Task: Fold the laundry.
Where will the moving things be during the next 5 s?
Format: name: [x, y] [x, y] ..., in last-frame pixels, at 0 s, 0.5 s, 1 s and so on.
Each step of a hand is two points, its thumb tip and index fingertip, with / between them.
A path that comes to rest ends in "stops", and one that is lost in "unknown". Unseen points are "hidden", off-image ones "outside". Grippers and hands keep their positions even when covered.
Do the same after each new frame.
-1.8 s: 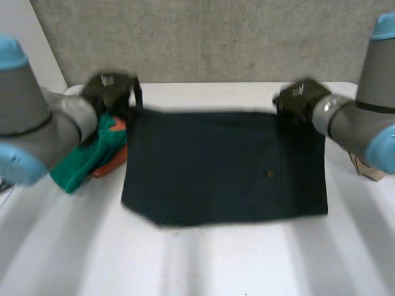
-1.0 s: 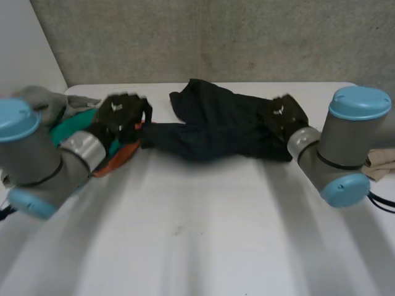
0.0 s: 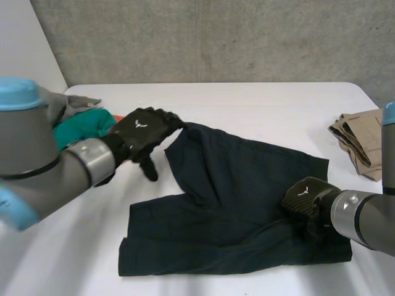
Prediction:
dark navy shorts: [235, 210] [232, 210] [222, 205] [222, 205] [222, 207] [227, 194] [228, 170] [236, 171] [262, 178] [229, 187] [223, 189]
left robot hand: [154, 179]/[186, 126] [180, 167]/[196, 152] [146, 188]/[158, 171] [139, 266]/[159, 219] [141, 290]/[154, 262] [151, 176]/[163, 159] [168, 146]/[190, 101] [147, 188]/[175, 133] [158, 183]/[178, 120] [164, 160]/[181, 94] [190, 191]/[210, 152]
right robot hand: [305, 229]/[285, 213] [301, 235]/[281, 217] [299, 232]/[279, 214] [297, 229]/[279, 211] [309, 240]/[290, 221] [297, 182]/[285, 170] [291, 148]/[280, 108] [323, 206]/[310, 159] [352, 168]/[339, 145] [275, 161]/[242, 114] [260, 195]/[239, 150]

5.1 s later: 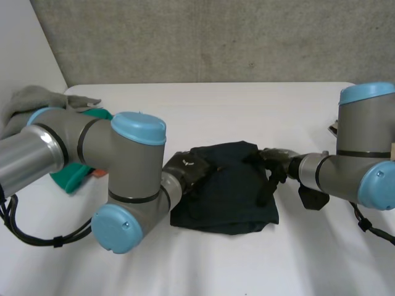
dark navy shorts: [223, 189] [223, 190] [230, 165] [236, 141] [349, 111] [376, 106] [375, 120] [375, 123] stops
green towel: [85, 148] [85, 148] [85, 148] [85, 148] hidden hidden hidden [85, 148] [79, 134] [125, 143] [207, 187]
left robot hand: [196, 200]/[217, 168] [170, 173]/[199, 128] [198, 175]/[238, 108] [226, 177]/[277, 87] [236, 158]/[293, 59] [240, 154]/[297, 52] [234, 155]/[289, 53] [151, 113]/[171, 39] [56, 113]/[66, 83] [118, 112]/[130, 82] [207, 179]/[227, 125]
right robot hand: [260, 203]/[244, 160] [278, 192]/[247, 142] [271, 168]/[248, 126] [264, 144]/[250, 111] outside outside outside outside [274, 204]/[241, 148] [304, 190]/[279, 134] [309, 192]/[288, 134]

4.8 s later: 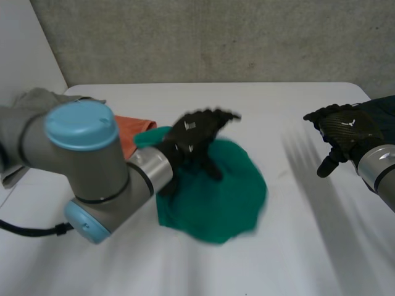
green towel: [207, 186] [207, 187] [207, 188] [207, 186] [189, 158] [173, 151] [159, 142] [198, 157] [238, 173] [216, 140] [204, 130]
left robot hand: [220, 178]/[240, 117] [189, 182]/[208, 137] [158, 186]/[176, 156] [151, 155]/[159, 143] [136, 112]/[137, 101] [116, 94]/[115, 83] [130, 55]/[130, 42] [120, 109]/[122, 98] [111, 162]/[114, 154] [110, 138]/[113, 129] [104, 145]/[109, 135]
right robot hand: [321, 175]/[304, 118] [290, 218]/[266, 160] [260, 261]/[227, 201] [253, 240]/[231, 203] [254, 129]/[231, 101] [270, 134]/[256, 74] [261, 178]/[244, 142] [288, 157]/[273, 134] [315, 137]/[302, 126] [304, 130]/[292, 116] [307, 146]/[293, 129]

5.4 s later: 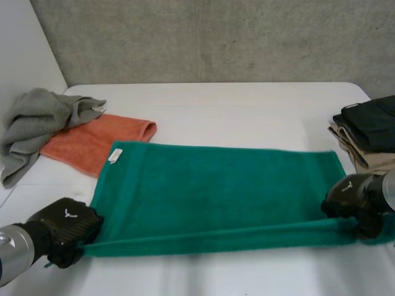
green towel: [225, 199] [214, 131] [197, 74] [204, 168] [212, 193] [212, 175] [213, 177] [226, 180] [247, 186] [196, 184] [199, 191]
left robot hand: [81, 253]/[94, 239] [70, 135]/[81, 125] [63, 75]/[69, 69] [90, 208]/[102, 196] [85, 203]/[101, 187] [111, 141]/[129, 112] [119, 148]/[142, 99] [113, 153]/[133, 96] [100, 155]/[117, 98] [108, 150]/[123, 88] [142, 163]/[162, 102]
right robot hand: [357, 229]/[327, 214] [347, 129]/[331, 118] [340, 62]/[332, 53] [325, 178]/[308, 165] [339, 200]/[318, 186] [334, 160]/[317, 131] [342, 202]/[321, 154] [343, 196]/[325, 157] [347, 139]/[333, 120] [193, 197]/[173, 175] [283, 200]/[262, 166]

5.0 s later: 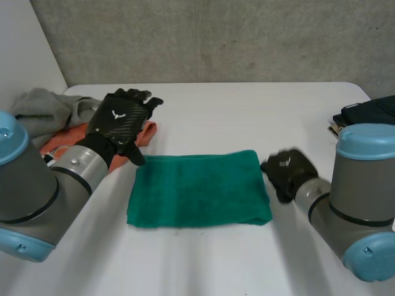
green towel: [199, 191] [199, 191] [215, 192] [218, 197] [207, 203] [208, 204] [207, 204] [204, 197] [254, 147] [362, 69] [382, 112]
left robot hand: [142, 163]/[162, 102] [134, 165]/[152, 102] [133, 165]/[150, 102] [143, 169]/[161, 105] [156, 175]/[175, 110] [173, 220]/[185, 164] [189, 177]/[225, 105] [207, 182]/[260, 104] [218, 180]/[278, 94] [219, 151]/[275, 52] [222, 163]/[276, 70]
right robot hand: [283, 200]/[262, 166] [267, 218]/[250, 175] [282, 208]/[270, 173] [273, 195]/[259, 155] [233, 193]/[212, 131] [247, 215]/[226, 166] [229, 244]/[198, 197] [218, 229]/[197, 188] [270, 164]/[257, 134] [380, 67]/[367, 49] outside

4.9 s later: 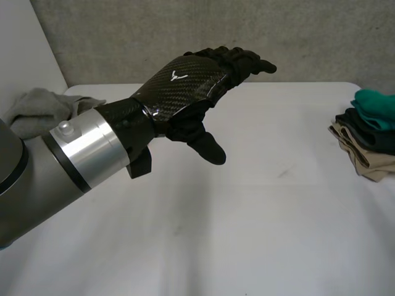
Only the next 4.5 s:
gray towel: [41, 128] [41, 128] [41, 128] [56, 120] [94, 102] [136, 92] [193, 129] [236, 211] [231, 187] [203, 68]
left robot hand: [222, 162]/[275, 69] [223, 167]/[277, 73] [124, 94]/[134, 34] [60, 118]/[70, 77] [88, 87]/[102, 55] [127, 69]/[141, 42] [186, 112]/[200, 73] [176, 209]/[203, 145] [172, 228]/[189, 175] [143, 64]/[145, 40]
right robot hand: outside outside outside [281, 204]/[251, 150] [293, 200]/[266, 145] [307, 194]/[285, 137] [323, 178]/[308, 120] [309, 193]/[287, 136] [287, 230]/[257, 184] [308, 70]/[300, 45]

